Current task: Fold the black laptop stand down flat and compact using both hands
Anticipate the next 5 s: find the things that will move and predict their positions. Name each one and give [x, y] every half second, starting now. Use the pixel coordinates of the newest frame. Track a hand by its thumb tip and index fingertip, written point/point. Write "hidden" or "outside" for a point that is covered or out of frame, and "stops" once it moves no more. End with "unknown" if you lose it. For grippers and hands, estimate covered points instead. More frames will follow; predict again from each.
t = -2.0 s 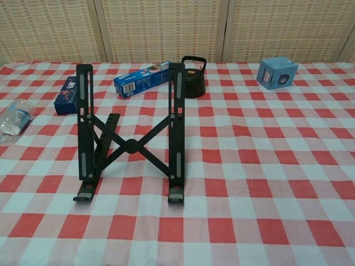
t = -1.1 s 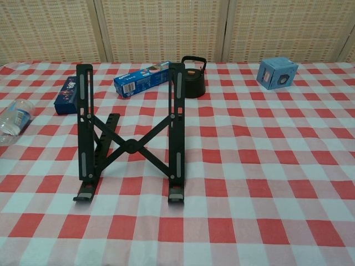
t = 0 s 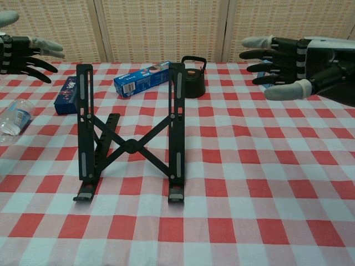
black laptop stand: [131, 137] [131, 137] [131, 137] [131, 138] [128, 139] [122, 146] stops
left robot hand: [18, 16]/[63, 49] [47, 32]/[82, 63] [60, 32]/[94, 67] [63, 29]/[100, 70] [50, 22]/[92, 69] [18, 14]/[73, 67] [3, 38]/[59, 80] [17, 91]/[59, 99] [32, 140]/[62, 114] [45, 146]/[69, 123] [54, 158]/[74, 131]
right robot hand: [265, 94]/[242, 43] [235, 106]/[220, 65] [203, 101]/[193, 66] [183, 99]/[174, 70] [186, 103]/[166, 72] [200, 123]/[161, 78] [211, 144]/[170, 87] [209, 157]/[177, 100] [206, 166]/[177, 110] [201, 168]/[179, 115] [196, 174]/[181, 122]

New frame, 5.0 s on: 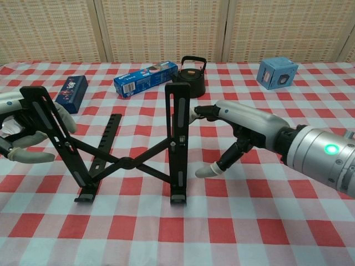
black laptop stand: [122, 149] [122, 150] [123, 149] [124, 147] [124, 146] [124, 146] [124, 145] [123, 144] [122, 145] [122, 145] [125, 142]
left robot hand: [54, 158]/[74, 131] [60, 165]/[77, 135] [62, 163]/[74, 136] [71, 157]/[78, 135] [75, 154]/[77, 135] [75, 155]/[77, 136] [75, 155]/[76, 136] [74, 156]/[76, 136] [70, 141]/[83, 130] [59, 123]/[83, 110] [51, 110]/[72, 88]
right robot hand: [196, 174]/[181, 122] [187, 176]/[182, 126] [182, 175]/[182, 130] [182, 174]/[183, 135] [182, 174]/[183, 137] [180, 172]/[183, 139] [178, 168]/[185, 144] [178, 166]/[187, 150] [180, 168]/[178, 134] [179, 160]/[171, 103] [173, 138]/[172, 80]

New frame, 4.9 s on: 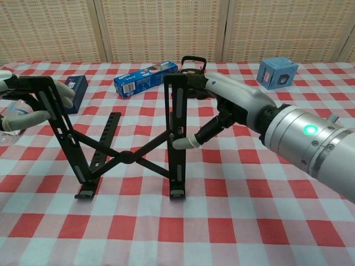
black laptop stand: [124, 143] [131, 137] [136, 148] [137, 151] [137, 151] [137, 151] [137, 151] [137, 151] [136, 151] [134, 150] [133, 150]
left robot hand: [50, 115]/[74, 95] [53, 90]/[66, 58] [31, 91]/[51, 48] [49, 104]/[76, 66] [80, 119]/[109, 80] [92, 129]/[119, 91] [94, 134]/[117, 98] [94, 137]/[116, 101] [94, 137]/[115, 102] stops
right robot hand: [172, 145]/[170, 89] [174, 113]/[181, 48] [201, 95]/[196, 18] [215, 115]/[173, 31] [201, 140]/[144, 71] [193, 150]/[137, 91] [188, 156]/[134, 103] [184, 161]/[132, 113] [181, 163]/[130, 117] stops

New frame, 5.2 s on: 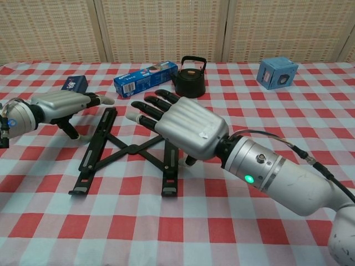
black laptop stand: [131, 150] [131, 150] [133, 151] [136, 153] stops
left robot hand: [92, 139]/[114, 102] [93, 140]/[117, 103] [100, 143]/[123, 104] [108, 144]/[128, 106] [98, 137]/[118, 96] [63, 112]/[81, 66] [36, 99]/[49, 49] [26, 99]/[37, 49] [22, 100]/[32, 51] [20, 101]/[29, 51] [17, 99]/[27, 50]
right robot hand: [178, 162]/[126, 115] [175, 160]/[123, 112] [170, 159]/[118, 110] [161, 159]/[110, 108] [154, 153]/[100, 98] [168, 149]/[101, 106] [187, 157]/[108, 139] [183, 159]/[108, 158] [172, 166]/[99, 168] [170, 169]/[99, 171] [168, 170]/[97, 172]

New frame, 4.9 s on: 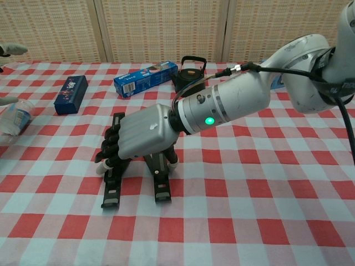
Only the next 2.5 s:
black laptop stand: [136, 154] [135, 154] [145, 154] [148, 154] stops
left robot hand: [18, 100]/[27, 50] [16, 98]/[24, 48] [16, 99]/[26, 49] [18, 100]/[28, 50] [13, 100]/[24, 49] [5, 99]/[17, 48]
right robot hand: [169, 170]/[98, 172] [166, 170]/[94, 172] [165, 170]/[121, 171] [163, 171]/[113, 166] [167, 157]/[94, 137] [174, 136]/[103, 100]

